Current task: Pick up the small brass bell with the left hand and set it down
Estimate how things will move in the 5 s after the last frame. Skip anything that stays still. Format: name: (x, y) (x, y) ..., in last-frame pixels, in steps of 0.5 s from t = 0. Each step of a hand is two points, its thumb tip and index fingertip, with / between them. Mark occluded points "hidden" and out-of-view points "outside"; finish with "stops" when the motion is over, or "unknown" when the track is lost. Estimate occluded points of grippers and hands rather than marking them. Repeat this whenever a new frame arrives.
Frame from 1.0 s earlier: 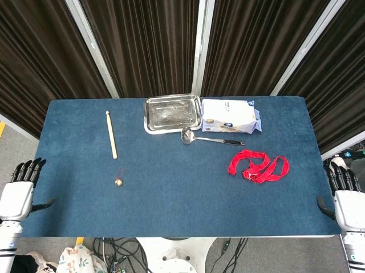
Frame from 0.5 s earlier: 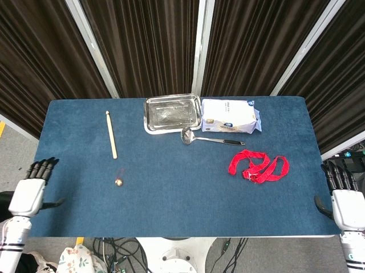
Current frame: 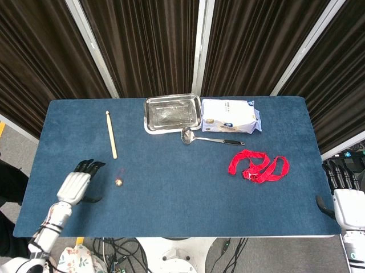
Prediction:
small brass bell: (119, 182) (119, 182) (119, 182) (119, 182) (119, 182) (119, 183) (119, 182) (114, 172) (108, 161) (111, 169) (118, 177)
left robot hand: (102, 198)/(105, 164) (111, 192)/(114, 170) (116, 188)/(120, 175) (118, 187)/(120, 176) (119, 186)/(119, 177) (119, 185)/(119, 179) (119, 184)/(119, 179) (114, 175)/(113, 169) (109, 164)/(107, 158) (113, 172)/(111, 167) (117, 179)/(116, 173)

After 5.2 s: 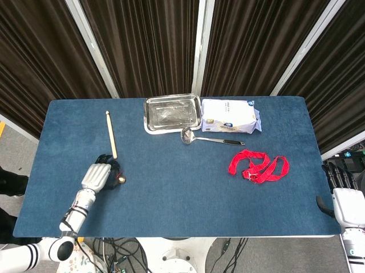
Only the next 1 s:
left robot hand: (119, 181)/(118, 175) (120, 181)/(120, 173) (106, 182)/(108, 151)

